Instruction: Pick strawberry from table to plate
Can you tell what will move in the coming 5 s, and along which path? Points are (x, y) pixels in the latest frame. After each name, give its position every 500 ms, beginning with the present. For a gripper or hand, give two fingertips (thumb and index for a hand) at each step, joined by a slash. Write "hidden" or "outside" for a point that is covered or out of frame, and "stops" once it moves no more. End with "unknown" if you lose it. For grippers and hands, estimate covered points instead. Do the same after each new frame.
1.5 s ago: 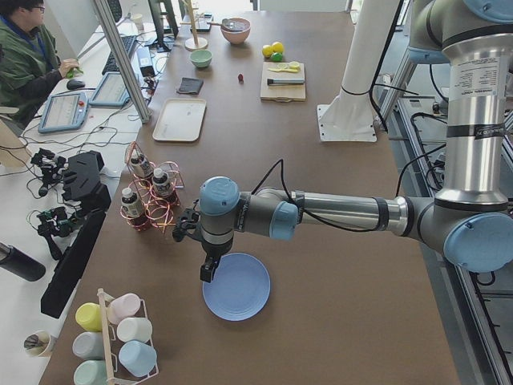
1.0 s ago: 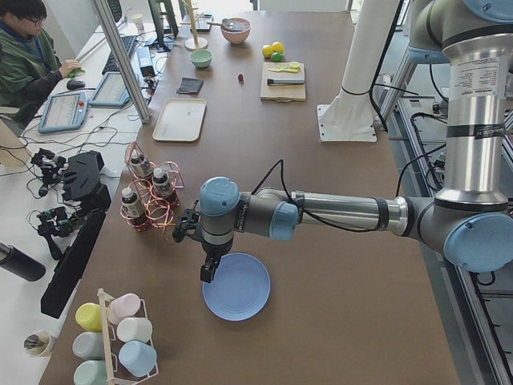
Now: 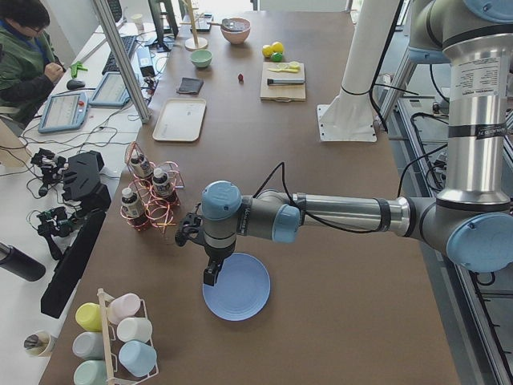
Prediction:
robot's left gripper: (213, 281)/(225, 253) (214, 281)/(225, 254) (213, 280)/(225, 253) (211, 275)/(223, 248) (208, 273)/(220, 246) (209, 300)/(222, 271) (224, 329)/(235, 299) (237, 344)/(245, 312) (240, 339)/(247, 308) (236, 329)/(244, 300) (235, 331)/(242, 301)
robot's right gripper: (252, 2)/outside (252, 2)/outside (251, 2)/outside (251, 1)/outside (250, 0)/outside (246, 5)/outside (239, 21)/(239, 15) (236, 26)/(237, 21) stops

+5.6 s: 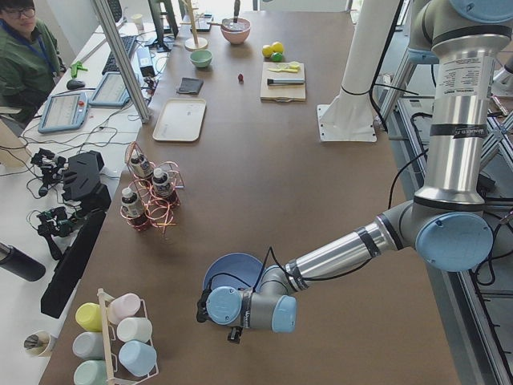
blue plate: (236, 286) (236, 286) (242, 284) (248, 282) (240, 258) (224, 223) (222, 174) (225, 135) (239, 119) (253, 104) (258, 108)
hand on the left: outside outside outside outside outside outside outside outside outside (12, 35)/(21, 38) (17, 89)/(21, 95)
robot's left gripper: (239, 331)/(245, 302) (240, 330)/(245, 303) (243, 325)/(246, 311) (245, 317)/(246, 315) (234, 299)/(234, 297) (221, 255)/(221, 254) (219, 197)/(219, 196) (218, 155)/(218, 154) (230, 132)/(230, 131) (257, 121)/(257, 120) (264, 124)/(264, 123)
robot's right gripper: (235, 23)/(235, 17) (235, 22)/(235, 16) (235, 21)/(235, 16) (234, 19)/(235, 13) (234, 17)/(235, 12) (234, 17)/(235, 12) (233, 18)/(234, 12) (230, 27)/(232, 21) (232, 42)/(233, 35) (235, 48)/(237, 41) (236, 52)/(239, 45)

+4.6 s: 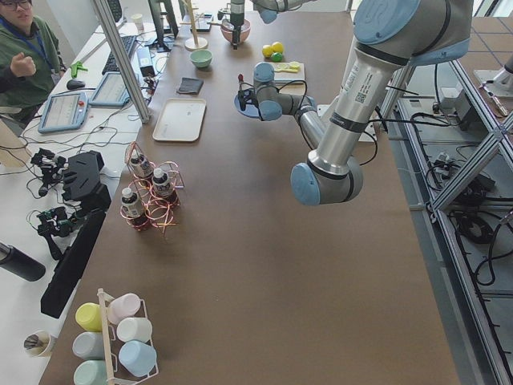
blue plate: (257, 103) (259, 109) (259, 112) stops
red strawberry: (240, 78) (240, 78) (240, 78) (240, 78) (240, 78) hidden hidden hidden (239, 75) (244, 87) (251, 100)
hand on the left: (22, 54)/(30, 59) (15, 100)/(19, 105) outside (15, 108)/(18, 114) stops
robot's left gripper: (260, 120)/(260, 119) (264, 126)/(264, 125) (264, 128)/(264, 127) (263, 133)/(262, 123) (258, 132)/(256, 115) (255, 131)/(253, 114) (253, 130)/(251, 113) (251, 130)/(248, 113) (238, 136)/(236, 118) (219, 155)/(220, 135) (212, 177)/(214, 156)
robot's right gripper: (235, 49)/(237, 42) (237, 53)/(239, 46) (239, 59)/(240, 52) (236, 65)/(237, 57) (235, 73)/(236, 66) (237, 78)/(238, 70) (238, 79)/(239, 73) (238, 78)/(238, 75) (236, 76)/(237, 74) (248, 94)/(248, 92) (256, 111)/(256, 108)

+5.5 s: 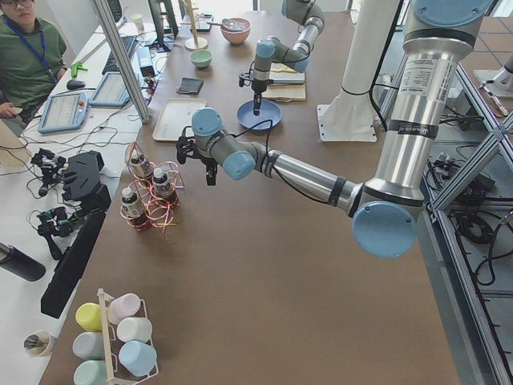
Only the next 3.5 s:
hand on the left: (15, 108)/(18, 114) (15, 108)/(18, 114) (15, 108)/(18, 114) (15, 108)/(18, 114) outside outside outside (47, 82)/(52, 83)
robot's left gripper: (213, 182)/(214, 160) (213, 183)/(214, 161) (213, 183)/(215, 161) (209, 185)/(212, 163) (189, 215)/(198, 192) (184, 248)/(197, 223) (195, 265)/(207, 238) (202, 273)/(212, 246)
robot's right gripper: (255, 115)/(254, 111) (255, 117)/(255, 114) (254, 117)/(254, 109) (247, 102)/(248, 93) (235, 65)/(235, 56) (234, 28)/(234, 20) (242, 5)/outside (247, 0)/outside

